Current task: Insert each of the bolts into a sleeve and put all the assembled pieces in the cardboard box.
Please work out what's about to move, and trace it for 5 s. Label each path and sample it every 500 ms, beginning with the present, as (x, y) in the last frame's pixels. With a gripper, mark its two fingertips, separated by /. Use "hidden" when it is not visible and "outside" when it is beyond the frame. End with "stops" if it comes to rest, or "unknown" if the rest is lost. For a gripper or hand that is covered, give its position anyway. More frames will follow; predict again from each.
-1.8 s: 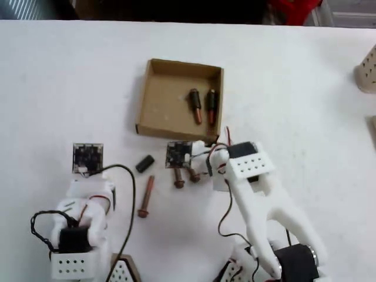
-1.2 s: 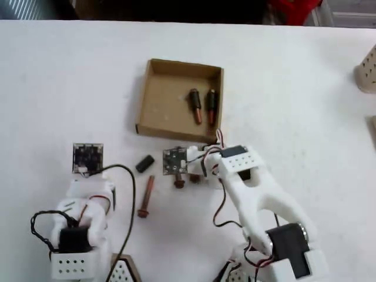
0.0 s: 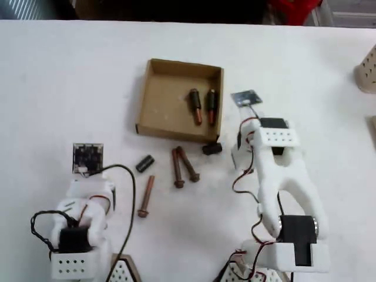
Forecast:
copper-colored bolt: (146, 197) (146, 197) (146, 197) (146, 197) (146, 197) (146, 197) (146, 197) (144, 195) (142, 193) hidden (126, 184)
left gripper: (96, 182)/(102, 182) (96, 182)/(102, 182) (95, 174)/(102, 174) (115, 162)/(122, 163) (134, 173)/(140, 175) (142, 177)/(148, 180) (145, 179)/(150, 182) (139, 181)/(146, 184) (133, 182)/(139, 185) (124, 175)/(125, 182) (117, 170)/(118, 177)
right gripper: (246, 157)/(257, 155) (273, 165)/(284, 167) (284, 172)/(294, 176) stops

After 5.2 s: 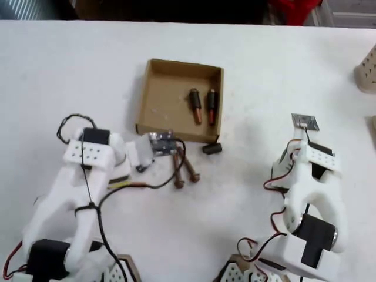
copper-colored bolt: (126, 184) (126, 184) (126, 184) (126, 181) (129, 170) (129, 169) (129, 169) (129, 169) (128, 169) (124, 171) (120, 173)
black sleeve: (145, 163) (145, 163) (145, 163) (145, 163) (145, 163) (145, 163) (147, 161) (149, 160) stops
left gripper: (115, 167)/(116, 175) (116, 167)/(122, 172) (112, 177)/(118, 182) (109, 176)/(116, 181) (111, 163)/(120, 167) (111, 158)/(124, 161) (112, 160)/(129, 161) (113, 161)/(135, 162) (114, 162)/(138, 162) (114, 162)/(132, 162) (115, 163)/(125, 163)

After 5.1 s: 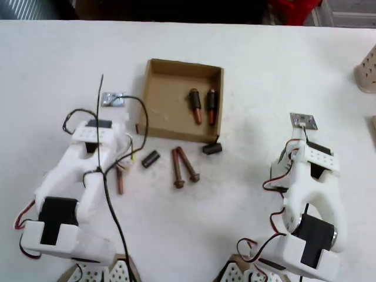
copper-colored bolt: (119, 173) (116, 170) (110, 166) (105, 161) (103, 160) (103, 160) (103, 160) (103, 159) (103, 157) (103, 155) hidden
black sleeve: hidden hidden hidden hidden (193, 137) (185, 131) (170, 130) (167, 132) (164, 140) (161, 149) (160, 151)
left gripper: (115, 163)/(124, 163) (111, 160)/(120, 160) (105, 155)/(115, 154) (99, 150)/(109, 149) (98, 149)/(107, 148) (98, 149)/(107, 148) (98, 149)/(107, 148) (98, 149)/(107, 148) (98, 147)/(107, 145) (98, 145)/(107, 143) (81, 123)/(90, 121)
right gripper: (282, 172)/(292, 175) (269, 166)/(279, 168) (247, 156)/(257, 157) (225, 147)/(236, 146) (195, 141)/(205, 139) (180, 133)/(190, 131) (165, 132)/(175, 129) (162, 134)/(173, 130) (159, 143)/(169, 139) (155, 153)/(166, 147) (154, 155)/(166, 149)

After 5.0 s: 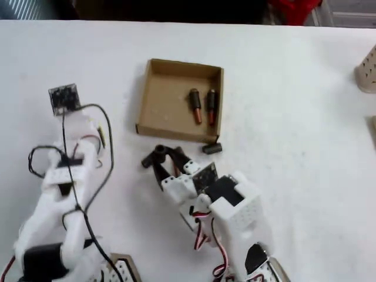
copper-colored bolt: hidden (94, 110) (119, 110) (138, 117) (147, 124) (151, 127) (155, 130) (149, 128) (148, 127) (151, 128) (153, 129)
left gripper: (81, 123)/(90, 121) (90, 110)/(99, 108) (115, 109)/(125, 109) (135, 117)/(145, 117) (143, 125)/(153, 126) (146, 128)/(157, 130) (150, 132)/(161, 134) (144, 129)/(155, 130) (143, 128)/(154, 129) (146, 130)/(157, 131) (149, 130)/(159, 132)

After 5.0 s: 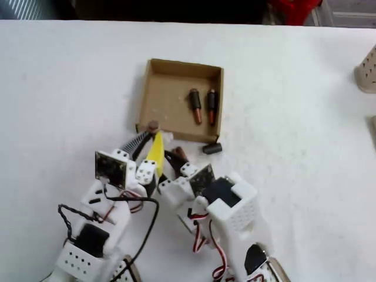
copper-colored bolt: (153, 129) (154, 131) (155, 133) (156, 138) (156, 145) (157, 153) (158, 154) (159, 157) (159, 157) (161, 156) (166, 151)
black sleeve: hidden hidden hidden hidden hidden hidden hidden (158, 161) (158, 161) (160, 160) (165, 154)
left gripper: (149, 130)/(159, 132) (149, 132)/(160, 133) (149, 134)/(160, 135) (151, 138)/(161, 139) (151, 144)/(162, 145) (151, 153)/(162, 155) (151, 154)/(168, 158) (146, 150)/(184, 164) (138, 133)/(170, 142) (120, 136)/(136, 137) (100, 154)/(107, 154)
right gripper: (153, 156)/(164, 150) (154, 159)/(164, 153) (154, 161)/(164, 155) (153, 163)/(163, 157) (153, 164)/(164, 159) (153, 165)/(165, 160) (154, 164)/(165, 159) (153, 163)/(165, 157) (153, 163)/(165, 157) (155, 162)/(167, 156) (160, 156)/(171, 151)

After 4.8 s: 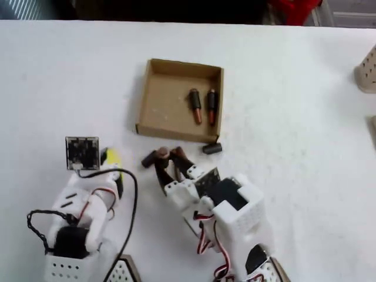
copper-colored bolt: (163, 155) (169, 147) (175, 139) (189, 113) (193, 92) (196, 90) (200, 102) (190, 102) hidden hidden (187, 102)
black sleeve: (163, 157) (169, 150) (175, 142) (189, 115) hidden hidden hidden (190, 96) hidden hidden (186, 96)
assembled bolt and sleeve: (196, 105) (196, 105) (196, 105) (196, 105) (196, 105) (193, 106) (189, 106) (181, 108) (180, 109) hidden (180, 109)
left gripper: (103, 149)/(110, 149) (96, 162)/(103, 161) (89, 175)/(96, 173) (89, 175)/(96, 173) (89, 175)/(96, 173) (89, 175)/(96, 173) (89, 175)/(96, 173) (89, 175)/(96, 173) (89, 175)/(97, 173) (84, 175)/(92, 173) (57, 177)/(65, 174)
right gripper: (157, 160)/(169, 155) (163, 151)/(175, 146) (168, 143)/(180, 138) (182, 117)/(194, 114) (188, 93)/(199, 90) (191, 87)/(202, 84) (193, 97)/(204, 95) (186, 91)/(204, 87) (177, 93)/(194, 87) (156, 116)/(169, 104) (145, 168)/(147, 152)

